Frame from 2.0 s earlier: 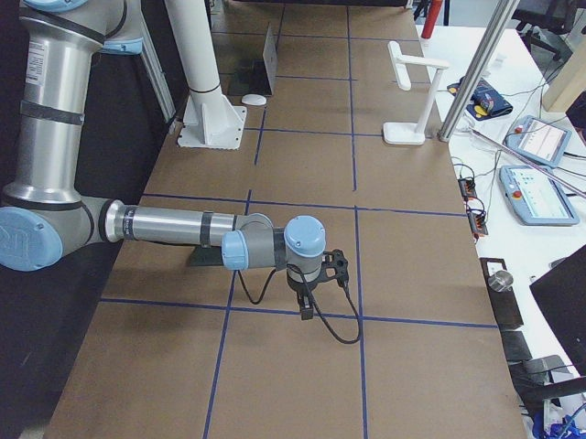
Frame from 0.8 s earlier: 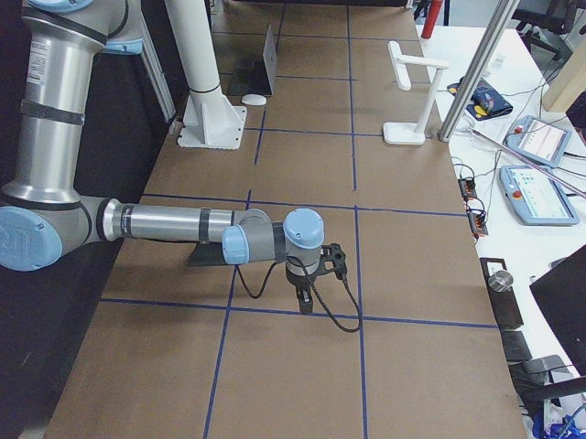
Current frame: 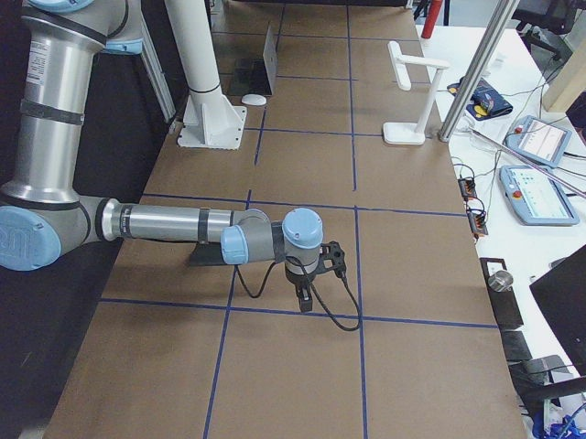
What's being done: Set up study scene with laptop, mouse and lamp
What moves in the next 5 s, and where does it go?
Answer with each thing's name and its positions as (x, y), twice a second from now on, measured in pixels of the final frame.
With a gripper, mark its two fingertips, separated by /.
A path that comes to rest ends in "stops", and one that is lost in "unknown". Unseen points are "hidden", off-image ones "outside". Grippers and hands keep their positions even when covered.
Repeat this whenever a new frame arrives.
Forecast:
grey laptop: (257, 69) (257, 69) (257, 69) (257, 69) (257, 69) (257, 69) (257, 69) (267, 66) (282, 60) (299, 65) (318, 90)
robot's left gripper: outside/(326, 1) (323, 10)/(321, 17) (298, 20)/(304, 27) (272, 27)/(285, 34) (261, 31)/(278, 36) (259, 34)/(276, 37) (260, 36)/(275, 39) (269, 34)/(270, 34) (286, 17)/(287, 17) (317, 29)/(318, 29) (349, 47)/(349, 47)
robot's right gripper: (297, 276)/(304, 305) (299, 269)/(307, 298) (301, 267)/(309, 296) (301, 267)/(309, 296) (301, 267)/(309, 296) (301, 266)/(310, 295) stops

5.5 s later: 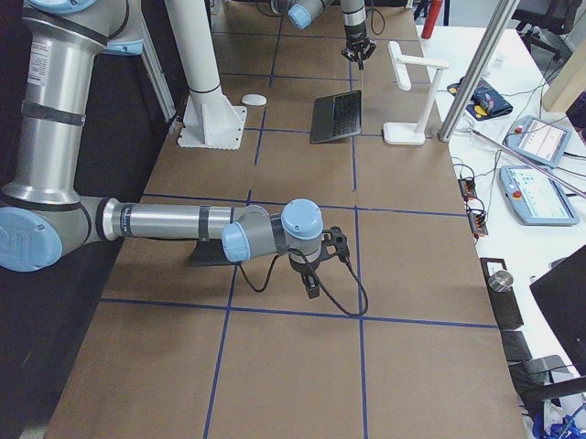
robot's left gripper: (360, 68)/(361, 68) (362, 82)/(364, 82) (363, 84)/(366, 83) (357, 82)/(377, 78) (348, 65)/(369, 61) (335, 51)/(355, 47) stops
robot's right gripper: (302, 263)/(311, 291) (302, 263)/(311, 291) (302, 262)/(312, 291) (302, 262)/(312, 291) (300, 245)/(305, 275) (276, 234)/(274, 263) (253, 237)/(250, 265) (249, 250)/(244, 277) (250, 243)/(244, 268) (243, 243)/(238, 266) (239, 250)/(235, 268)

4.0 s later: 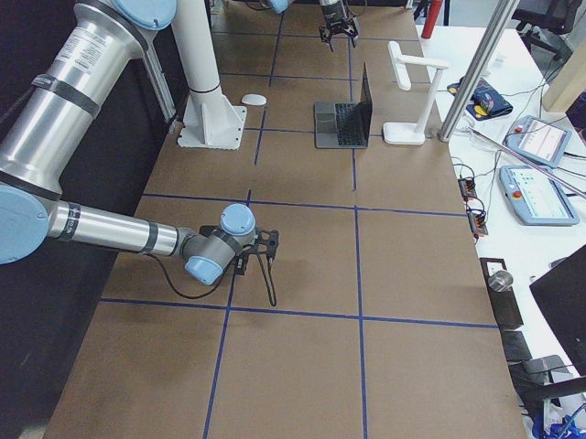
black mouse pad: (215, 249) (215, 247) (215, 246) (223, 232) (232, 219) (257, 193) (292, 161) (323, 173) (346, 182) (353, 183) (355, 183)
robot's right gripper: (250, 243)/(244, 268) (243, 243)/(238, 266) (239, 250)/(235, 268) (240, 245)/(239, 252) (251, 223)/(251, 224) (275, 178)/(275, 178) (312, 155)/(312, 156) (350, 171)/(350, 171) (368, 181)/(368, 181) (377, 175)/(377, 179) (380, 165)/(379, 180)

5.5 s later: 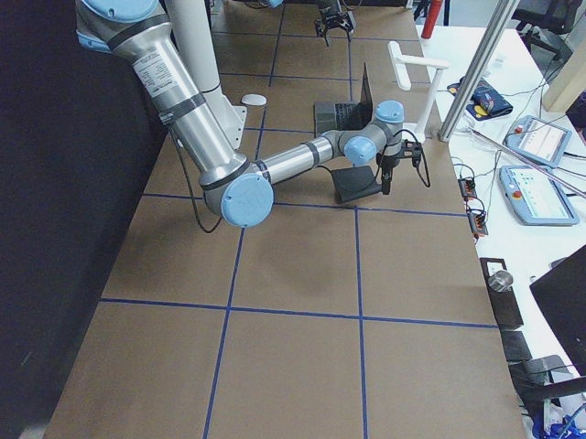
white computer mouse: (254, 100) (254, 100) (254, 100) (254, 100) (254, 100) (254, 100) (254, 100) (254, 100) (262, 98) (269, 96) (277, 94)
robot's left gripper: (330, 45)/(350, 41) (315, 51)/(333, 50) (277, 63)/(286, 71) (256, 70)/(255, 82) (255, 84)/(249, 95) (256, 92)/(250, 102) (256, 93)/(251, 103) (256, 95)/(252, 104) (256, 96)/(253, 103) (260, 84)/(257, 92) (279, 93)/(275, 99)
robot's right gripper: (388, 174)/(386, 193) (395, 175)/(393, 197) (392, 178)/(389, 202) (385, 179)/(382, 204) (383, 178)/(381, 203) (382, 177)/(380, 202) (381, 177)/(379, 202) (381, 177)/(378, 201) (381, 175)/(379, 199) (381, 171)/(379, 196) (380, 165)/(378, 190)

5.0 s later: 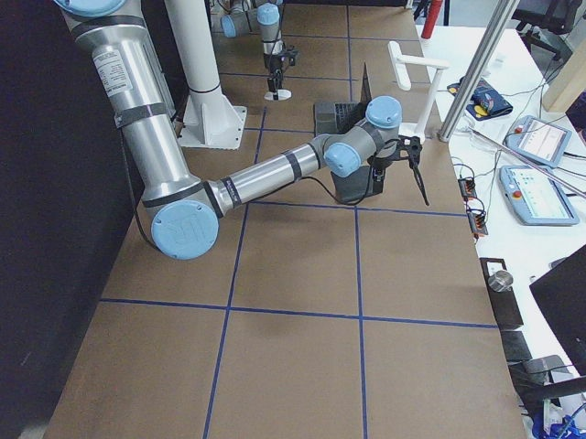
white computer mouse: (277, 94) hidden hidden hidden hidden (354, 182) stops
robot's left gripper: (279, 93)/(275, 99) (304, 124)/(302, 130) (334, 149)/(333, 157) (351, 156)/(351, 164) (355, 156)/(355, 166) (356, 153)/(356, 165) (358, 140)/(360, 152) (346, 117)/(347, 127) (335, 80)/(332, 86) (334, 36)/(327, 41) (337, 1)/(327, 6)
robot's right gripper: (380, 165)/(378, 190) (380, 164)/(378, 189) (379, 163)/(378, 188) (378, 164)/(376, 189) (373, 165)/(371, 191) (369, 164)/(367, 189) (370, 165)/(367, 191) (373, 167)/(370, 194) (373, 168)/(370, 195) (364, 186)/(362, 214) (334, 231)/(335, 261)

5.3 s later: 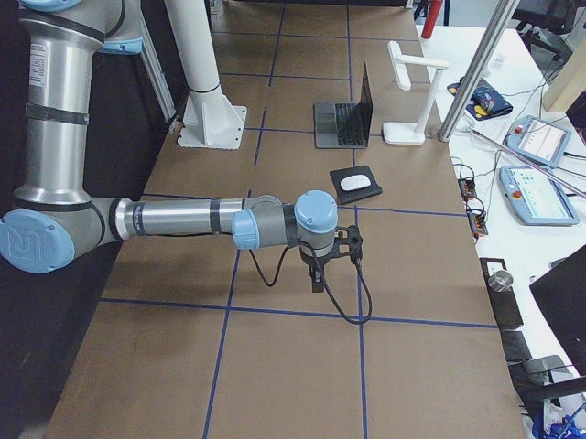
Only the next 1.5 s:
robot's right gripper: (315, 255)/(318, 286) (313, 262)/(317, 294) (321, 263)/(326, 296) (321, 265)/(325, 297)

